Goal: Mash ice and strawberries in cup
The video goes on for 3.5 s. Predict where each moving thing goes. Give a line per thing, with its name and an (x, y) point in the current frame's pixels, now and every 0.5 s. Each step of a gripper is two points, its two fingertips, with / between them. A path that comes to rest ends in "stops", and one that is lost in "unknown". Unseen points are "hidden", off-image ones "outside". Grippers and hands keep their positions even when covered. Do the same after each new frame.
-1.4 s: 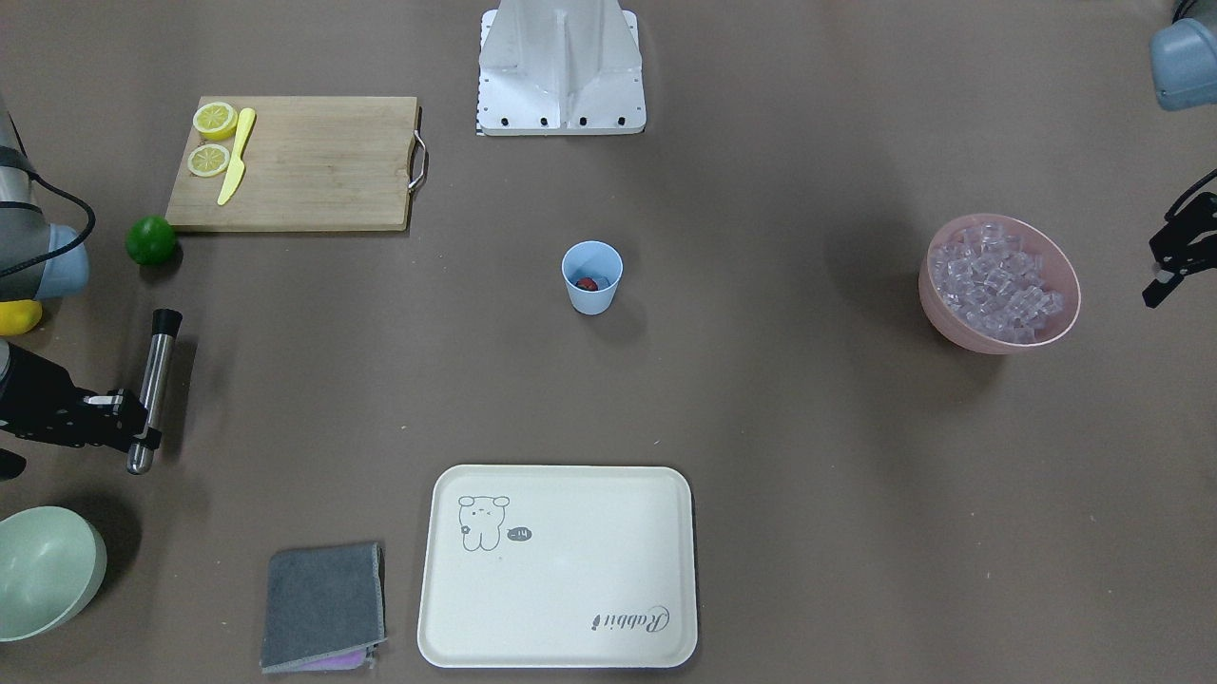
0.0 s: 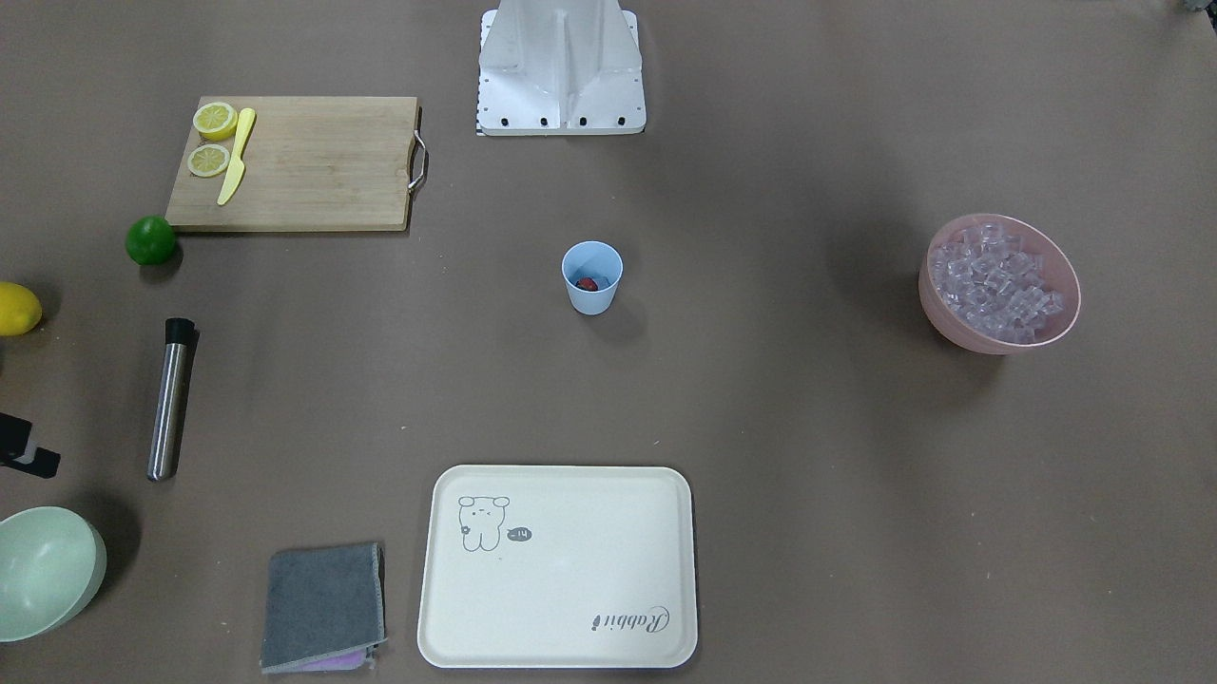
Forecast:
robot's right gripper: (64, 469)/outside outside outside outside outside outside outside outside

